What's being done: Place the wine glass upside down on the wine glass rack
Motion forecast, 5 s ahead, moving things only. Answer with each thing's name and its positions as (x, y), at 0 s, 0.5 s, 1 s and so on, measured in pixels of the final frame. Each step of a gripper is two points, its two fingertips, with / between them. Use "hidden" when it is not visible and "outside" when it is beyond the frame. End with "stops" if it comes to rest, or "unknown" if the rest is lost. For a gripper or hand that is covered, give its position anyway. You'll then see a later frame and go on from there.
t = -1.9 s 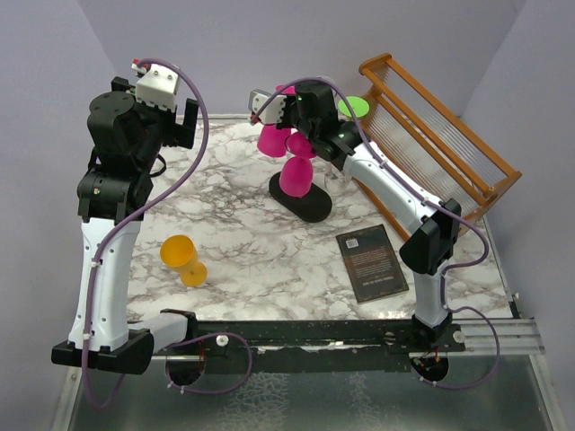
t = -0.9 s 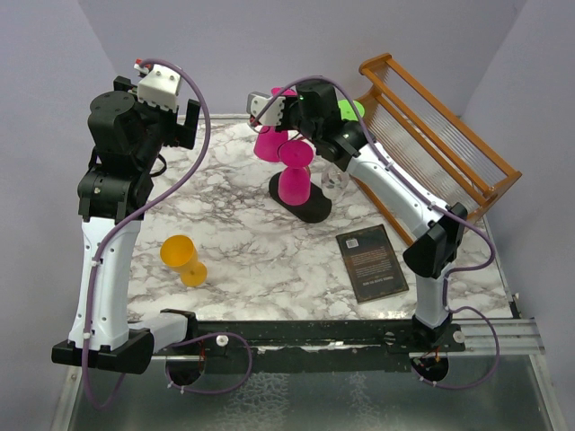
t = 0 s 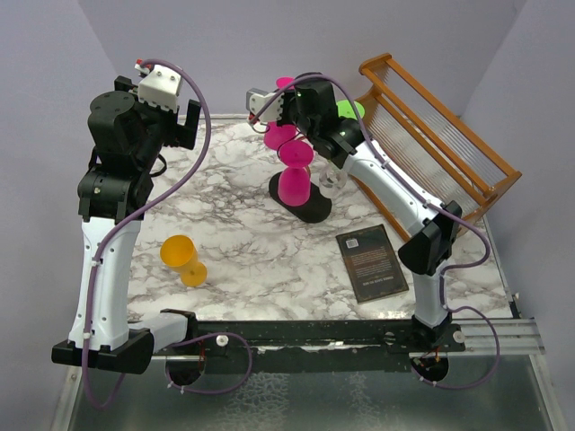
robot's left gripper: (149, 101)/(192, 115) (149, 101)/(192, 115) (149, 100)/(192, 115) (150, 100)/(192, 115) (150, 100)/(192, 115) (151, 101)/(193, 116) (153, 107)/(194, 123) (153, 113)/(194, 128) (148, 142)/(186, 158) (150, 210)/(177, 224) (168, 239)/(179, 247)
robot's right gripper: (296, 90)/(296, 88) (292, 85)/(292, 84) (287, 83)/(287, 82) (282, 91)/(282, 90) (280, 96)/(280, 93) (281, 99)/(282, 94) (279, 105)/(280, 97) (279, 106)/(281, 95) (287, 113)/(291, 98) (315, 131)/(328, 110) (309, 139)/(321, 118)

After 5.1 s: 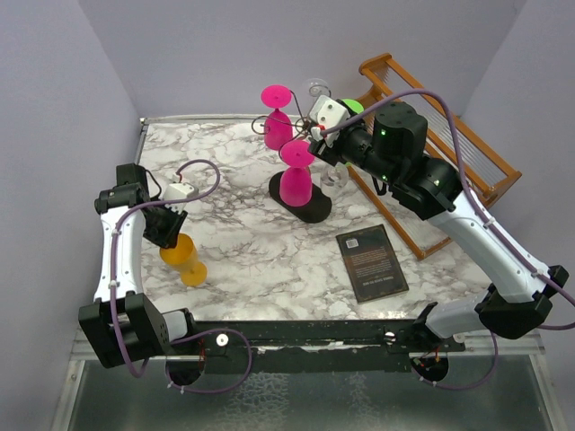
orange wine glass: (183, 260) (178, 226) (179, 138) (225, 110) (247, 117) (246, 118) (248, 119) (266, 128) (265, 138) (264, 151) (262, 155)
robot's left gripper: (171, 241)/(177, 245) (163, 203)/(164, 203) (168, 115)/(168, 115) (202, 107)/(202, 107) (224, 113)/(225, 113) (222, 113)/(222, 113) (220, 114)/(225, 116) (165, 98)/(203, 108) (147, 96)/(190, 103) stops
robot's right gripper: (309, 137)/(321, 116) (313, 128)/(328, 108) (300, 135)/(314, 118) (283, 126)/(300, 110) (287, 115)/(291, 111) (291, 110)/(295, 107) (296, 100)/(297, 100) (304, 101)/(305, 99) (280, 125)/(281, 124) (274, 131)/(274, 129) (275, 122)/(275, 121)

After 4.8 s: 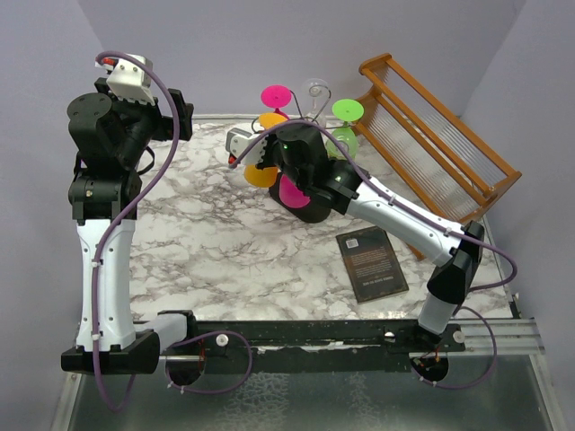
orange wine glass: (263, 157) (259, 151) (255, 145) (251, 145) (259, 156) (264, 156) stops
robot's left gripper: (148, 97)/(192, 104) (148, 97)/(192, 104) (149, 97)/(192, 104) (149, 97)/(192, 104) (149, 96)/(192, 104) (149, 95)/(192, 103) (153, 97)/(195, 105) (164, 102)/(204, 113) (166, 114)/(204, 125) (153, 115)/(194, 126) (152, 132)/(194, 142)
robot's right gripper: (274, 128)/(275, 127) (272, 116)/(273, 115) (264, 110)/(264, 109) (258, 119)/(258, 118) (262, 130)/(262, 128) (263, 135)/(264, 128) (257, 157)/(260, 139) (289, 122)/(303, 98) (394, 110)/(430, 98) (408, 126)/(451, 115) (423, 138)/(469, 126)

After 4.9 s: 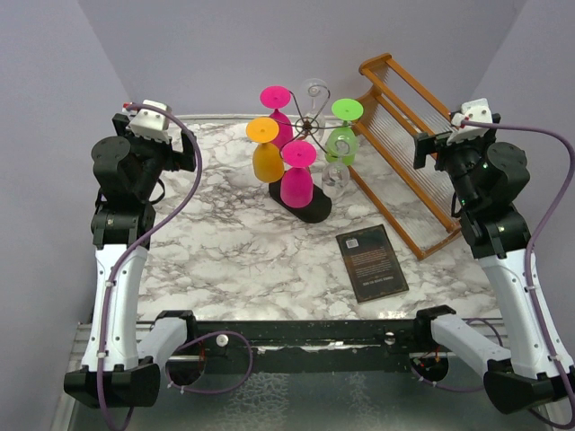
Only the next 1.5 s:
robot's left gripper: (153, 126)/(195, 136) (153, 140)/(194, 149) (144, 144)/(187, 151) (145, 147)/(187, 154)
robot's right gripper: (418, 133)/(463, 122) (426, 148)/(472, 136) (427, 154)/(472, 142) (423, 155)/(467, 142)

